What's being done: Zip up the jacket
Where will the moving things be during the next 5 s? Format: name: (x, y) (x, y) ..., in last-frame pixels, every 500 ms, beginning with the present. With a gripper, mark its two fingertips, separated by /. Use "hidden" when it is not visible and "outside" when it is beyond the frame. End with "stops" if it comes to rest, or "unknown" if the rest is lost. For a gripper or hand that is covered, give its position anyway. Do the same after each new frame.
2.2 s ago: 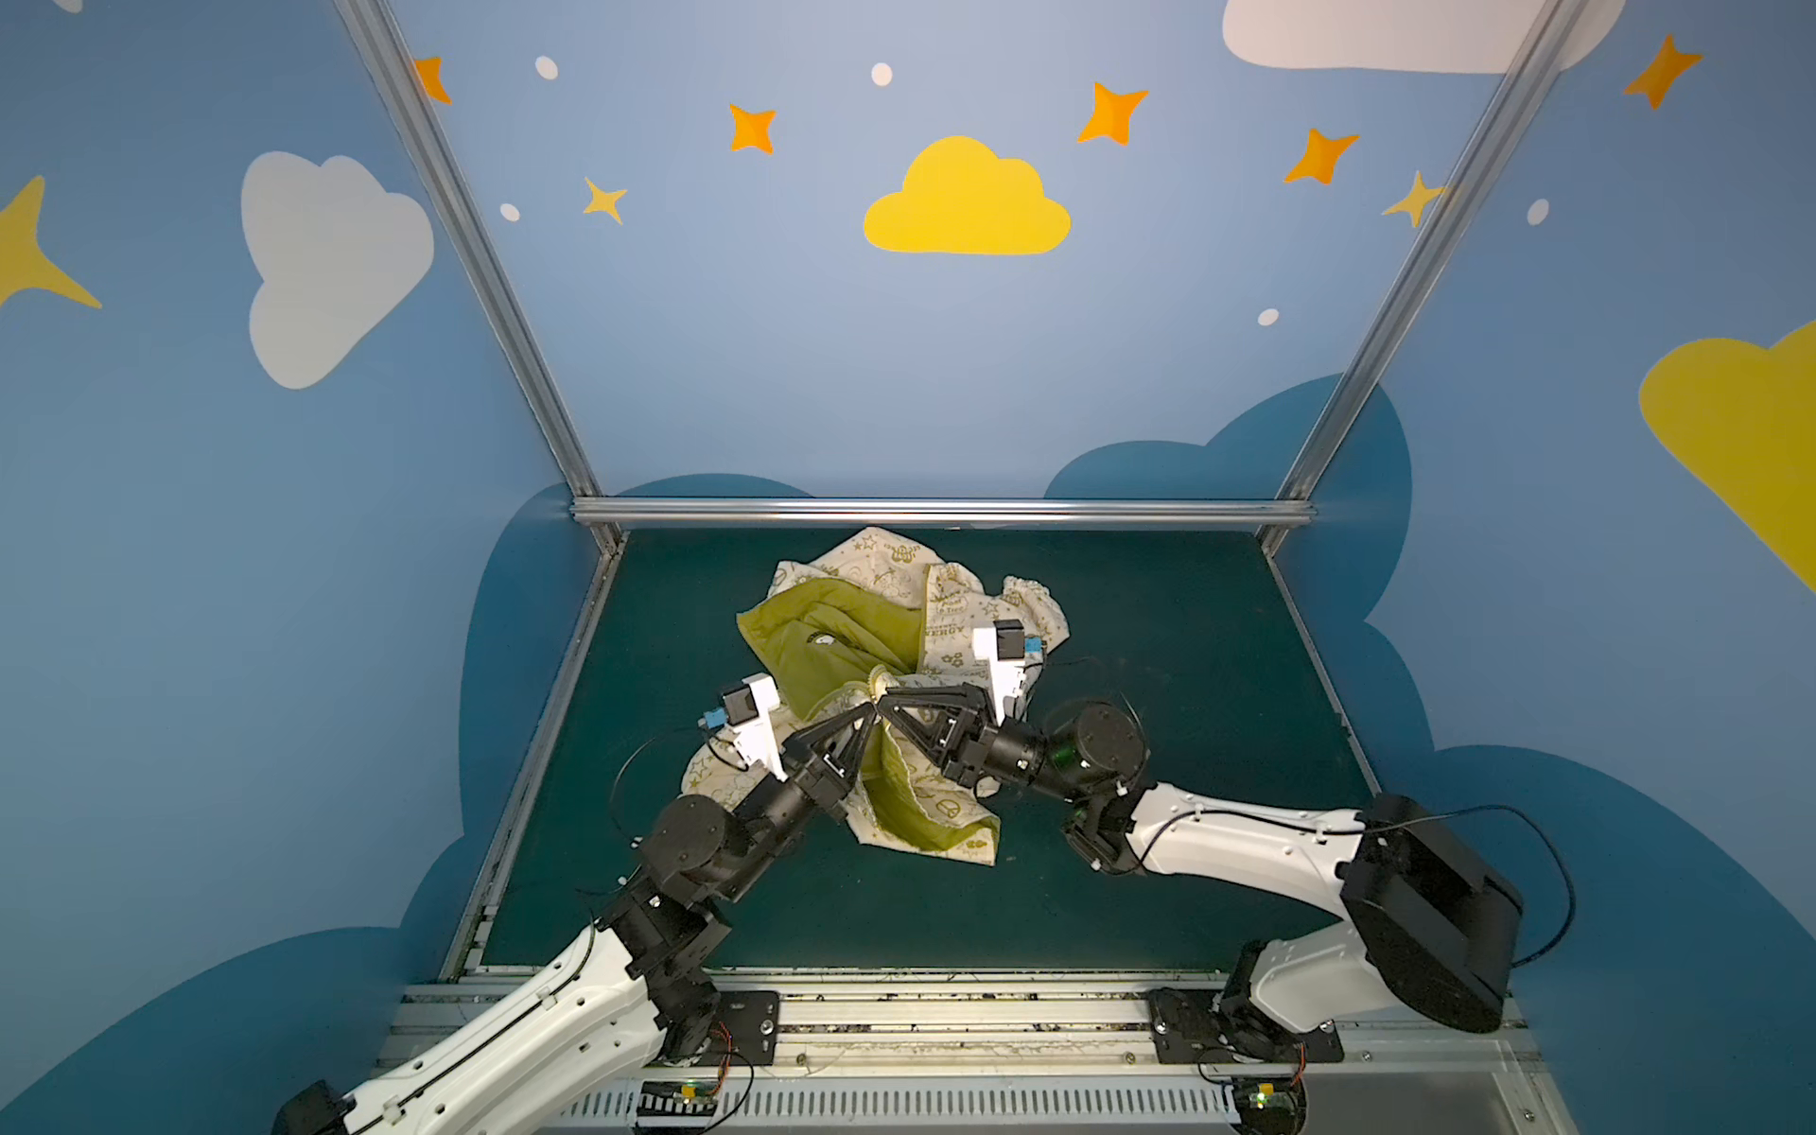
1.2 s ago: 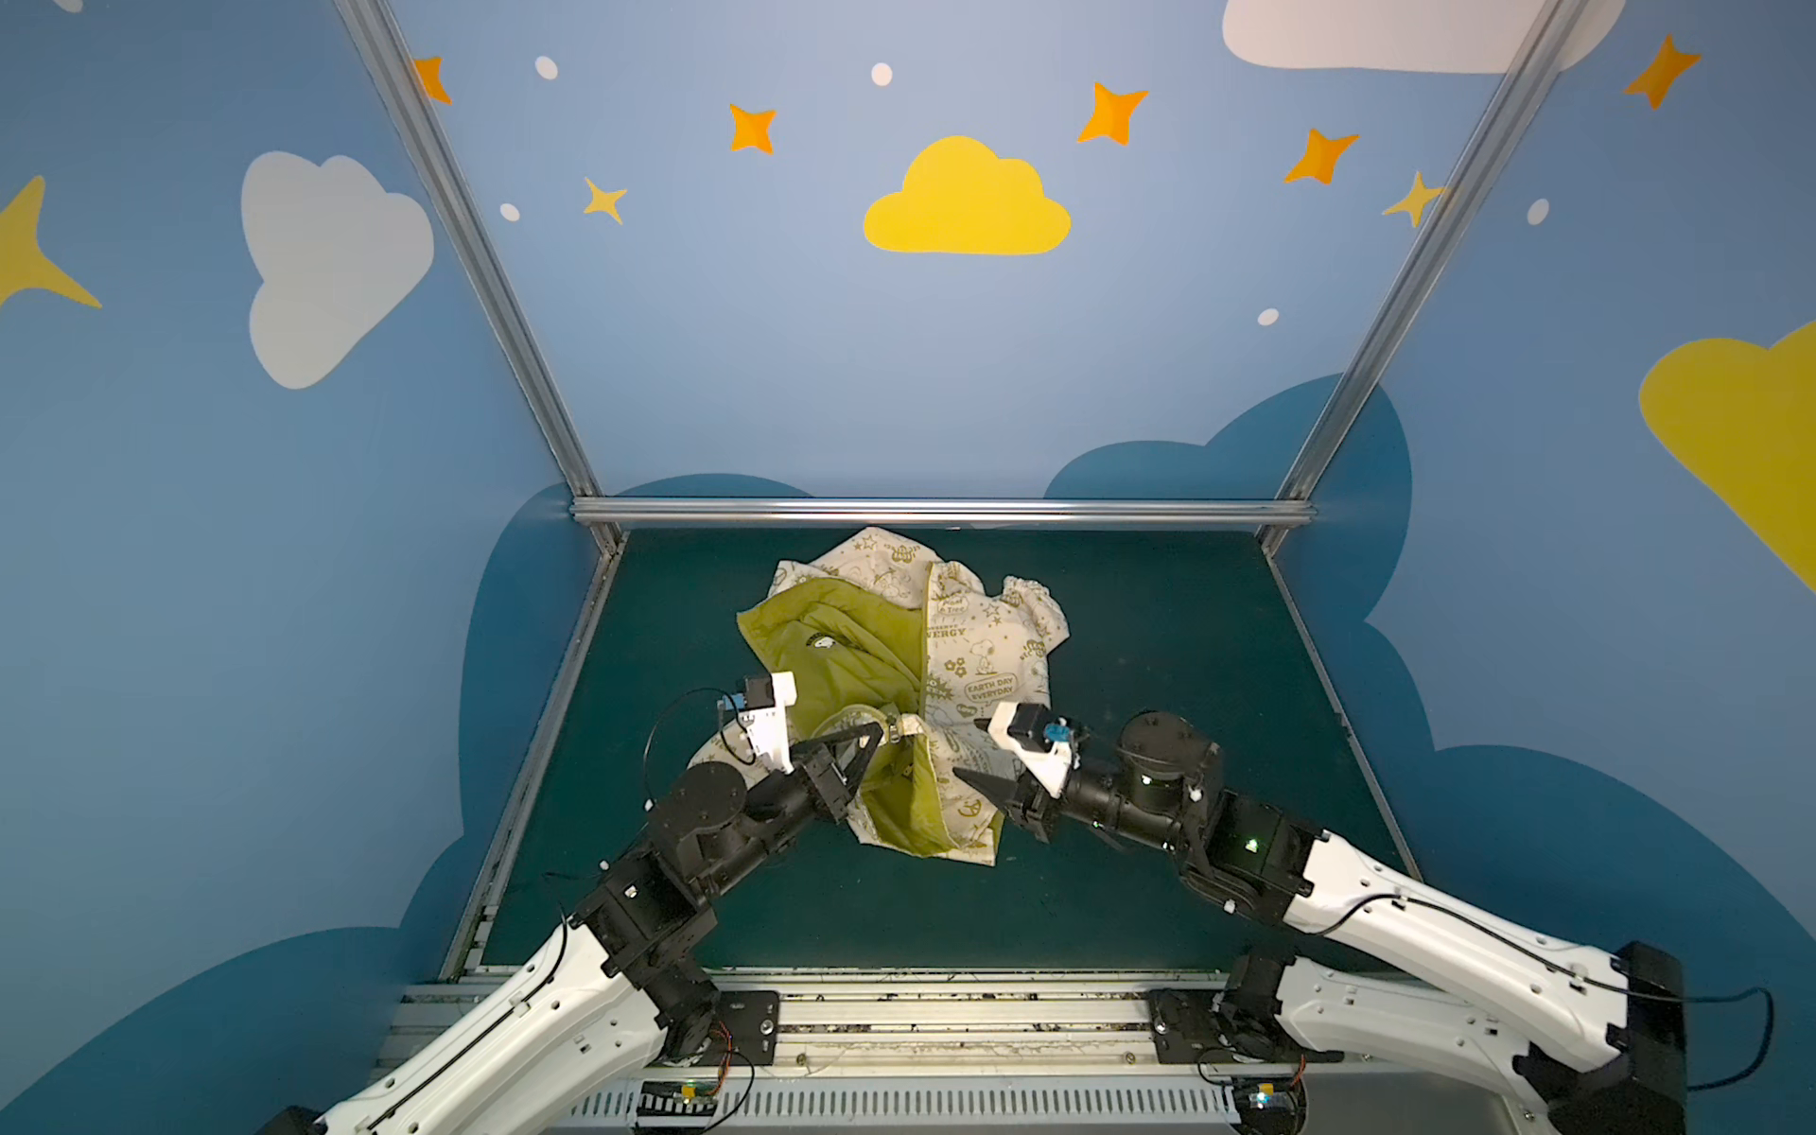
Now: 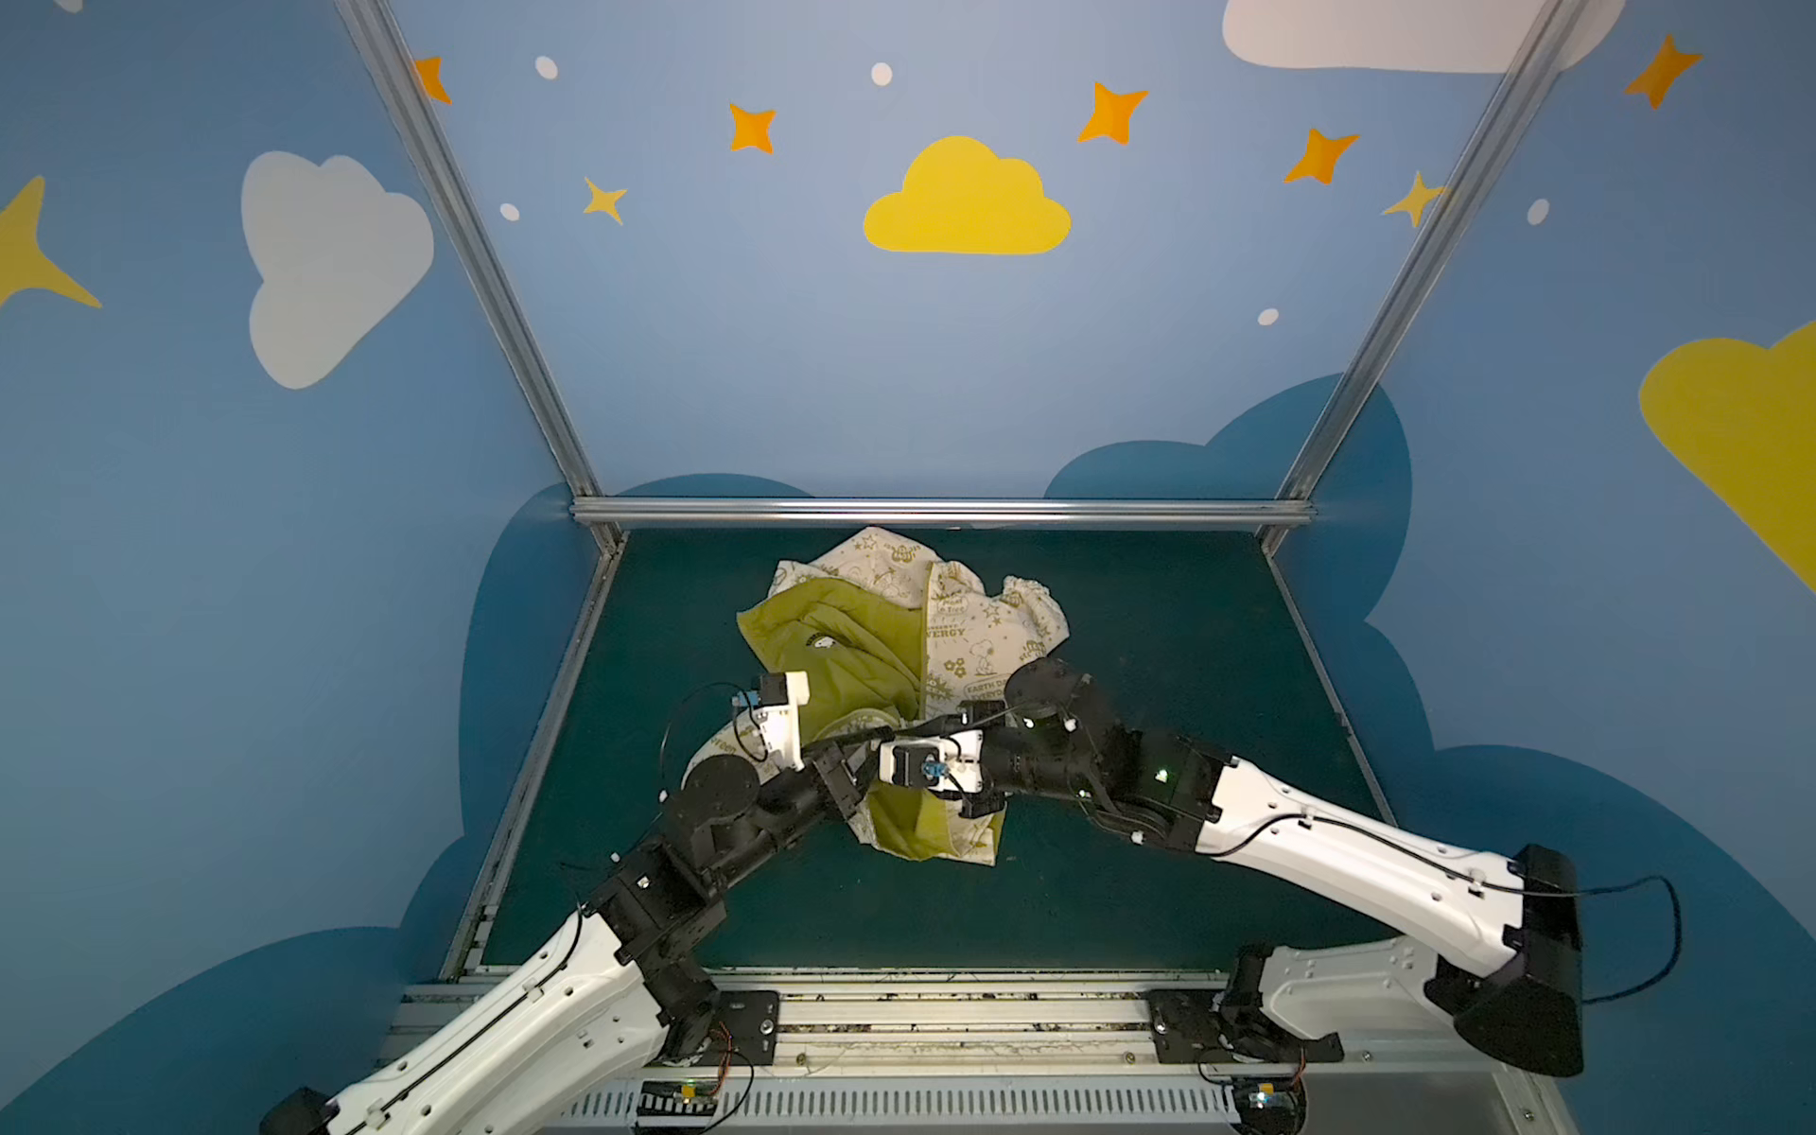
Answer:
robot's right gripper: (898, 764)/(899, 736) (903, 743)/(903, 733) (905, 735)/(905, 732) (906, 730)/(907, 725) (913, 738)/(917, 717) (923, 746)/(929, 715) (929, 739)/(932, 723) (926, 737)/(928, 731) (929, 729)/(929, 729) (901, 723)/(901, 722) (895, 728)/(895, 728)

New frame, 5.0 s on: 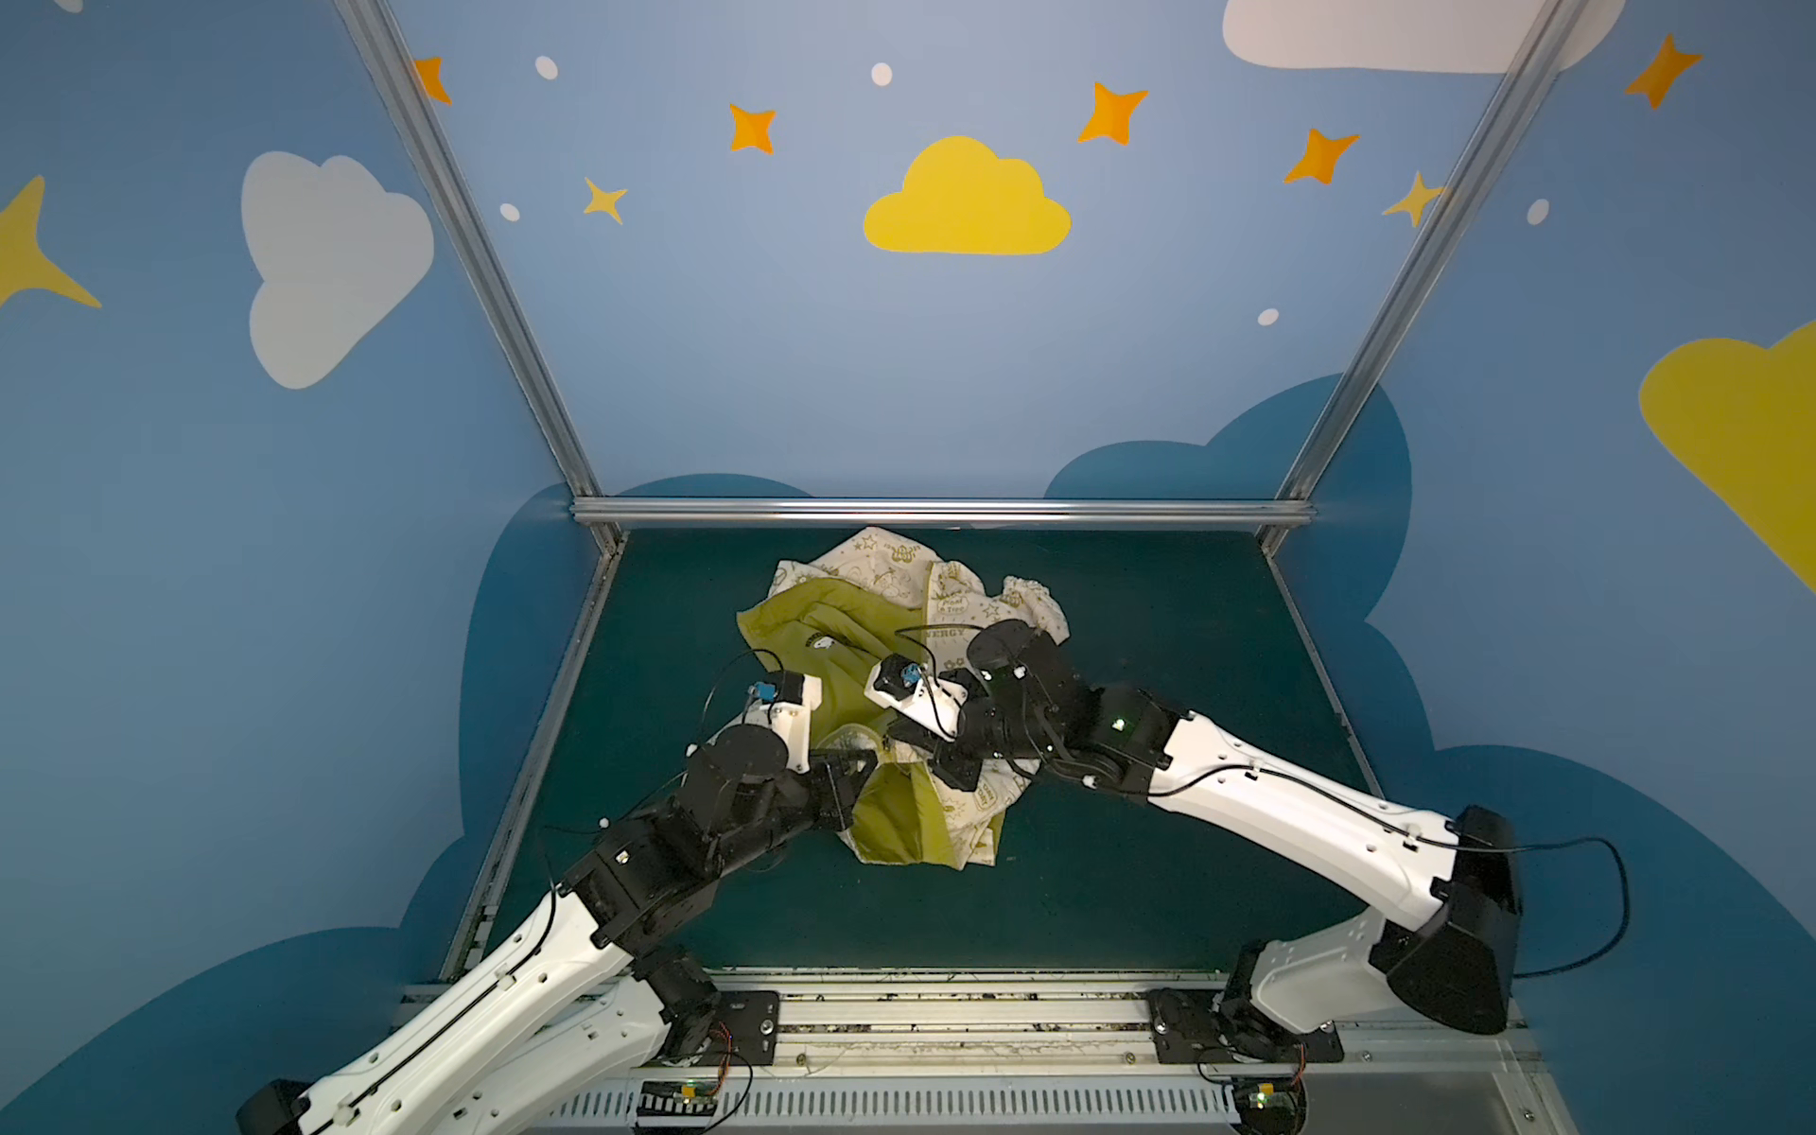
robot's left gripper: (873, 760)/(873, 760) (871, 778)/(871, 778) (855, 776)/(855, 776) (796, 722)/(796, 722) (810, 758)/(810, 758) (817, 757)/(820, 752) (820, 757)/(825, 751) (811, 751)/(818, 743) (809, 751)/(809, 751) (803, 772)/(803, 772) (801, 783)/(801, 783)
robot's right gripper: (895, 728)/(895, 728) (895, 744)/(895, 744) (886, 748)/(886, 748) (824, 697)/(824, 697) (821, 729)/(821, 729) (824, 736)/(824, 736) (824, 738)/(824, 738) (825, 737)/(825, 737) (827, 735)/(827, 735) (824, 743)/(824, 743) (834, 705)/(834, 705)

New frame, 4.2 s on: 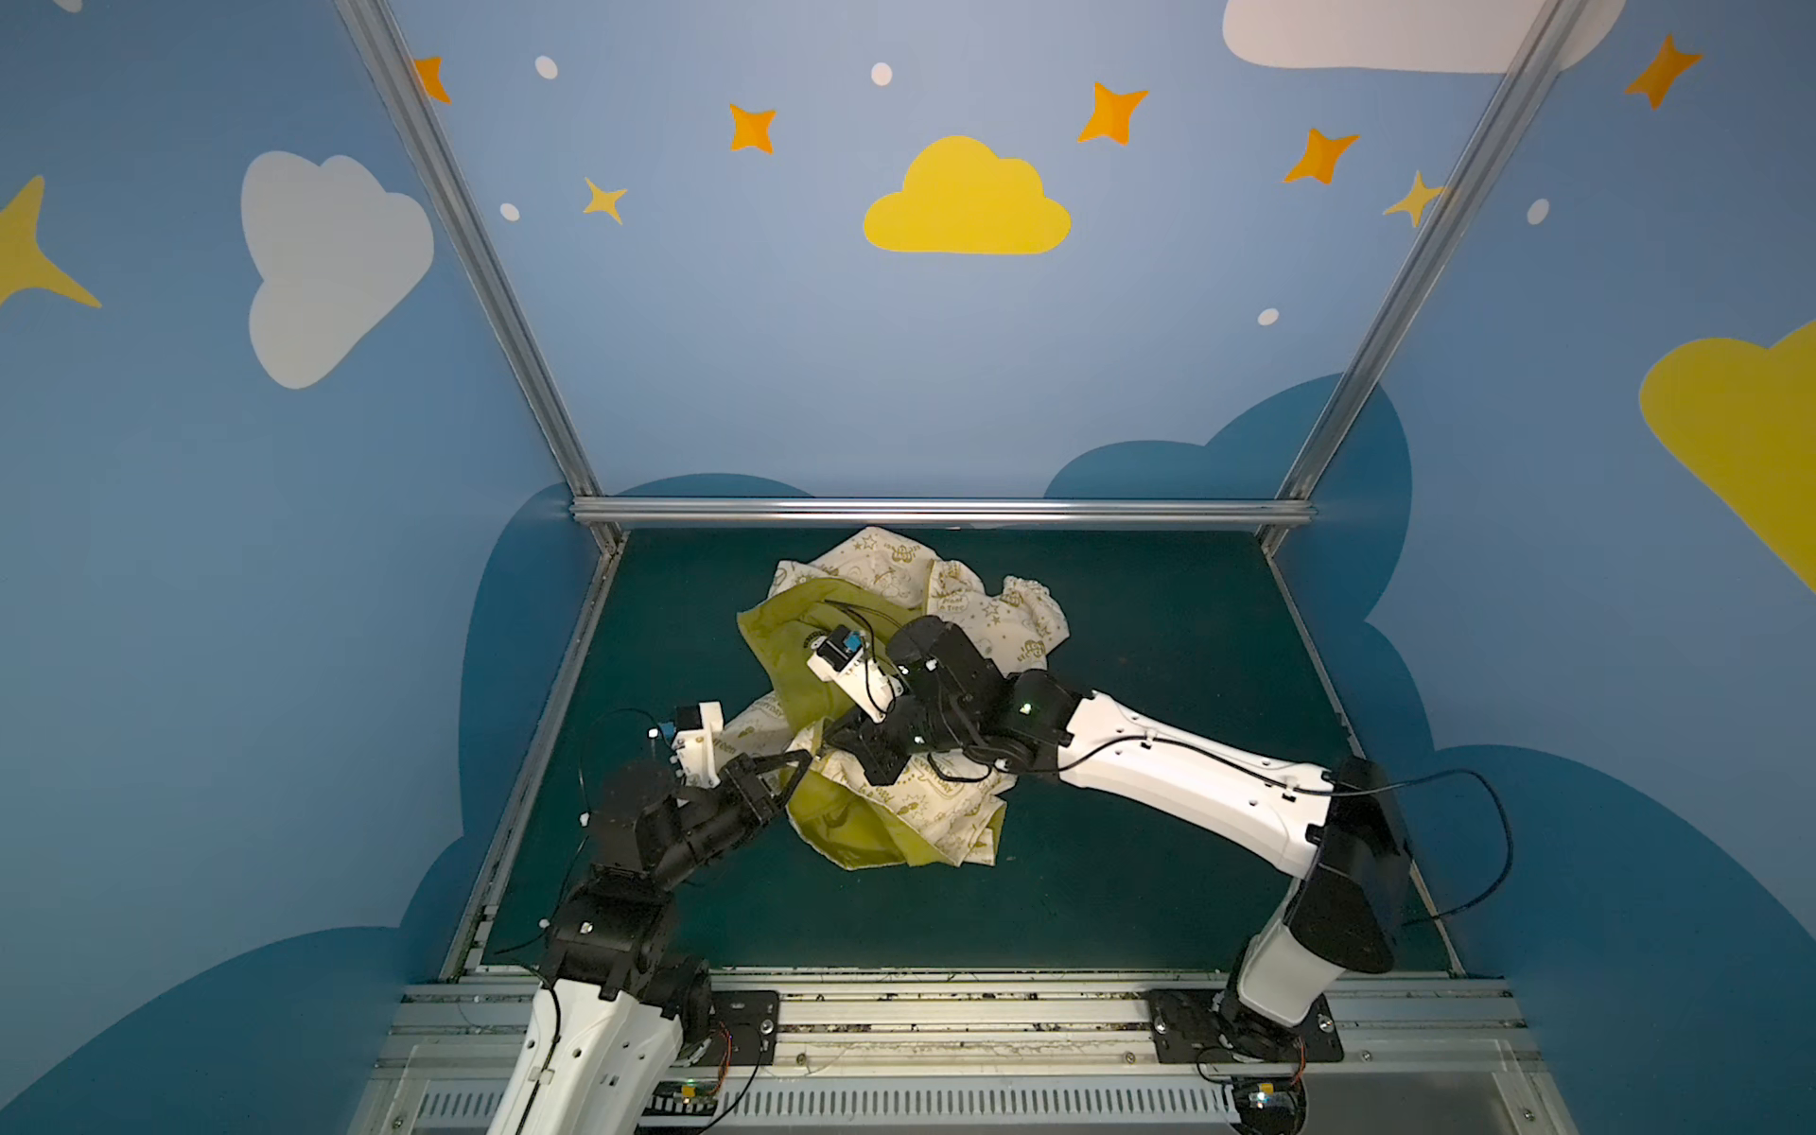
cream patterned jacket with green lining: (885, 701) (884, 699) (883, 696) (885, 698) (889, 703) (903, 708) (933, 711) stops
robot's left gripper: (808, 758)/(808, 758) (804, 778)/(804, 778) (805, 762)/(805, 762) (788, 571)/(788, 571) (720, 701)/(720, 701) (692, 676)/(692, 676) (697, 681)/(697, 681) (711, 735)/(711, 735) (680, 750)/(736, 722) (659, 732)/(720, 712) (679, 703)/(743, 692)
robot's right gripper: (829, 735)/(829, 735) (825, 736)/(825, 736) (873, 646)/(873, 646) (1011, 490)/(1012, 490) (1041, 632)/(1041, 632) (1055, 543)/(1055, 543) (1115, 619)/(1115, 619) (1155, 722)/(1155, 722) (1148, 710)/(1210, 722) (1176, 715)/(1239, 726) (1167, 701)/(1226, 708)

